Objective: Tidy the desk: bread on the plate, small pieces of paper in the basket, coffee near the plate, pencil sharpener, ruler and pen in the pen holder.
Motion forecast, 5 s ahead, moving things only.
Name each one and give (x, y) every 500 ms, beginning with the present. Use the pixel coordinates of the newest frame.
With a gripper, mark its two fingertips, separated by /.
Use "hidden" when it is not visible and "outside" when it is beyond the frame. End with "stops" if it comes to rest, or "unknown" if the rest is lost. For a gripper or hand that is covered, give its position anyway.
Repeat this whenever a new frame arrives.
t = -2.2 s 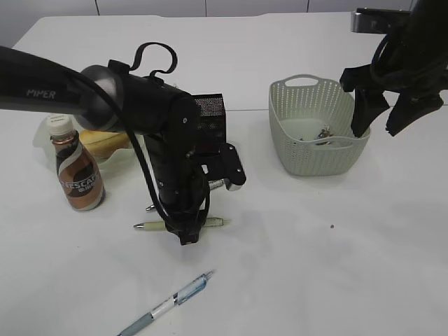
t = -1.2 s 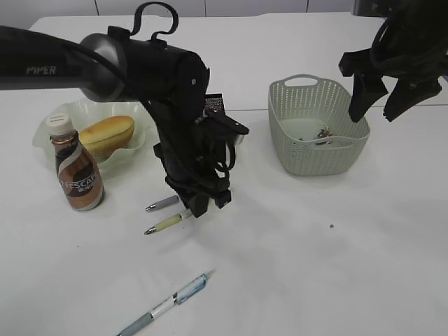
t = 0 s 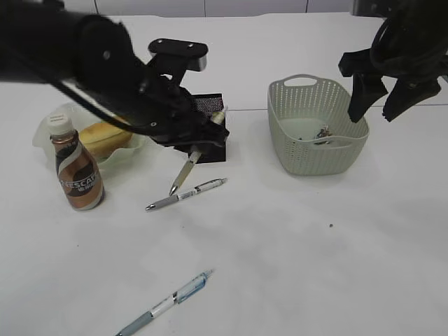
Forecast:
pale green pen: (199, 151) (199, 80) (203, 58) (210, 64) hidden hidden (205, 118) (205, 118) hidden hidden (205, 118)
robot's left gripper: (204, 144)/(209, 145) (214, 62)/(219, 63) (206, 42)/(211, 42) (214, 61)/(218, 62) (213, 70)/(220, 72) (201, 71)/(225, 74) (205, 55)/(229, 62) (175, 83)/(199, 96) (159, 136)/(176, 155) (173, 161)/(185, 177) (167, 193)/(177, 209)
robot's right gripper: (354, 116)/(384, 116) (354, 117)/(383, 116) (353, 117)/(383, 116) (355, 117)/(381, 116) (355, 117)/(381, 116) (356, 117)/(380, 116) (356, 117)/(380, 116) (356, 117)/(380, 116) (351, 117)/(375, 116) (347, 117)/(372, 117) (347, 117)/(372, 117)

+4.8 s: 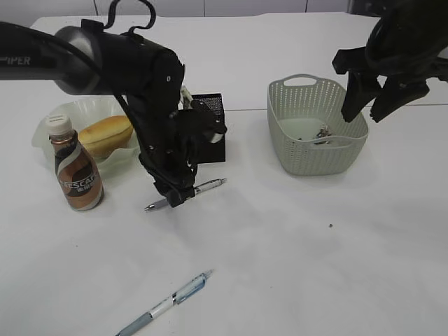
grey and white pen: (186, 194) (186, 194) (186, 194) (186, 194) (186, 195) (188, 202) (189, 209) (192, 214) (203, 198) (198, 185) (179, 161)
robot's left gripper: (168, 184)/(178, 200) (176, 188)/(186, 204) (167, 186)/(177, 200) (175, 187)/(184, 201) (179, 185)/(189, 198) (183, 191)/(191, 203) (179, 211)/(182, 215) (185, 217)/(187, 219) (198, 205)/(201, 206) (194, 191)/(197, 192) (172, 177)/(176, 178)
robot's right gripper: (347, 117)/(372, 117) (347, 117)/(372, 117) (347, 117)/(372, 117) (347, 117)/(371, 117) (347, 117)/(371, 117) (347, 114)/(371, 114) (346, 108)/(370, 108) stops

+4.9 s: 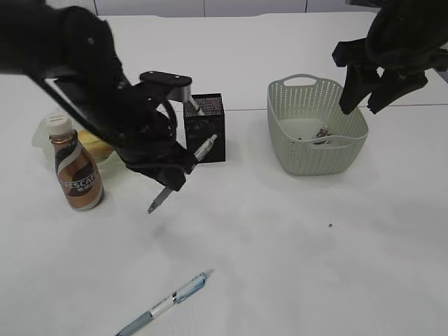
grey and white pen: (182, 174) (169, 119) (179, 75) (198, 65) (205, 67) (210, 70) (211, 72) (212, 89) (214, 118) stops
robot's left gripper: (178, 183)/(181, 185) (166, 135)/(170, 136) (179, 89)/(183, 89) (202, 78)/(206, 79) (210, 86)/(213, 87) (210, 86)/(214, 86) (213, 89)/(217, 90) (212, 89)/(218, 90) (209, 88)/(220, 91) (205, 74)/(219, 77) (175, 114)/(190, 120)
robot's right gripper: (345, 108)/(369, 108) (345, 108)/(369, 108) (345, 108)/(369, 108) (345, 108)/(368, 108) (345, 108)/(368, 108) (345, 108)/(368, 108) (345, 108)/(368, 108) (345, 108)/(368, 108) (345, 103)/(368, 103) (342, 91)/(365, 90) (338, 90)/(361, 90)

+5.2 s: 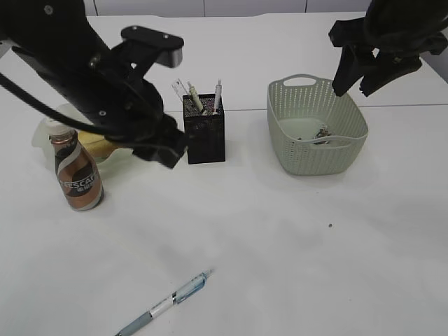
light blue pen: (165, 304) (165, 304) (165, 304) (165, 304) (165, 304) (165, 304) (165, 304) (166, 306) (165, 309) (158, 297) (167, 210)
robot's left gripper: (162, 153)/(177, 160) (151, 232)/(166, 247) (159, 269)/(177, 287) (177, 276)/(195, 292) (180, 281)/(197, 298) (178, 285)/(194, 302) (177, 286)/(194, 303) (183, 294)/(188, 298) (180, 300)/(185, 304) (174, 282)/(179, 287) (171, 201)/(176, 206)

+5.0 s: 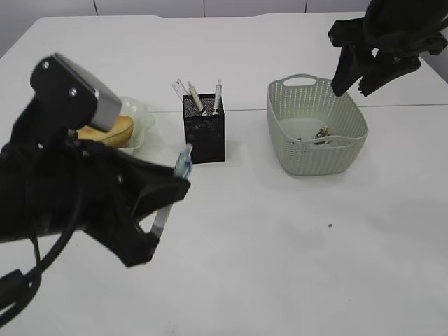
light blue pen: (167, 202) (135, 62) (190, 43) (206, 70) (206, 78) (208, 83) (208, 97) (208, 116) stops
robot's left gripper: (174, 188)/(179, 193) (136, 43)/(142, 45) (190, 20)/(196, 22) (208, 54)/(213, 55) (207, 60)/(212, 61) (211, 61)/(216, 62) (205, 72)/(219, 75) (195, 54)/(221, 59) (143, 9)/(175, 15) outside/(18, 2) outside
robot's right gripper: (337, 90)/(360, 90) (337, 90)/(360, 90) (337, 90)/(360, 90) (337, 90)/(360, 90) (337, 90)/(360, 90) (337, 90)/(360, 90) (337, 90)/(360, 90) (334, 90)/(363, 90) (334, 90)/(363, 90) (349, 72)/(379, 70) outside

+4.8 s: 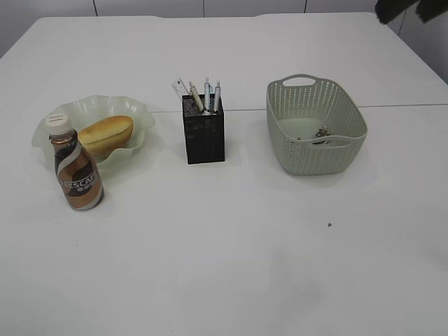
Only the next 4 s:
robot's right gripper: (386, 12)/(420, 12) outside stops

